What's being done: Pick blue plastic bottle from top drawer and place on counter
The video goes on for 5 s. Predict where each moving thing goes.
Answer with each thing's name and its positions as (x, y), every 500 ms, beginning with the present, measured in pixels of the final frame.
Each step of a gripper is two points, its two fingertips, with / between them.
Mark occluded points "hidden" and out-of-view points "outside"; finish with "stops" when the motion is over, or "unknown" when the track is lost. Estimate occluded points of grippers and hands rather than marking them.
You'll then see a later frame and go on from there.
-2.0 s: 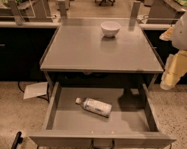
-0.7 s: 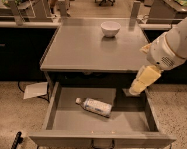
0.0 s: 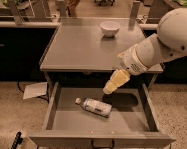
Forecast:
robot gripper with yellow fingers: (106, 91)/(118, 56) (104, 95)/(119, 61) (101, 98)/(120, 65) (97, 102)/(117, 70) (93, 105)/(114, 76) (90, 108)/(111, 81) (89, 111)/(110, 85) (87, 113)/(107, 89) (87, 114)/(105, 92) (87, 116)/(104, 96) (88, 116)/(103, 98)

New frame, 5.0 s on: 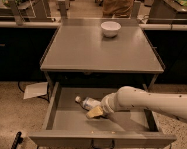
blue-labelled plastic bottle: (94, 106) (94, 106) (94, 105) (96, 106) (100, 105) (106, 102) (108, 99) (112, 85) (111, 73) (112, 65) (115, 60)
robot gripper with yellow fingers: (88, 116)/(103, 98) (90, 113)/(99, 101) (91, 111)/(98, 102) (93, 113)/(101, 103) (98, 113)/(106, 101) (103, 111)/(113, 99) (105, 108)/(115, 96) (108, 94)/(119, 81) (108, 82)/(119, 69) (108, 74)/(120, 61) (111, 69)/(123, 57)

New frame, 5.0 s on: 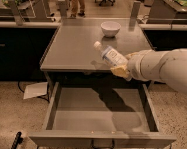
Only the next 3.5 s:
blue-labelled plastic bottle: (115, 60) (115, 52) (113, 46) (110, 46) (108, 48) (108, 48) (109, 47) (120, 49)
robot gripper with yellow fingers: (111, 69)/(123, 57) (112, 60)/(123, 50) (110, 53)/(120, 44) (108, 53)/(117, 44) (106, 55)/(115, 45) (106, 55)/(115, 45) (107, 54)/(116, 45) (103, 60)/(119, 40)

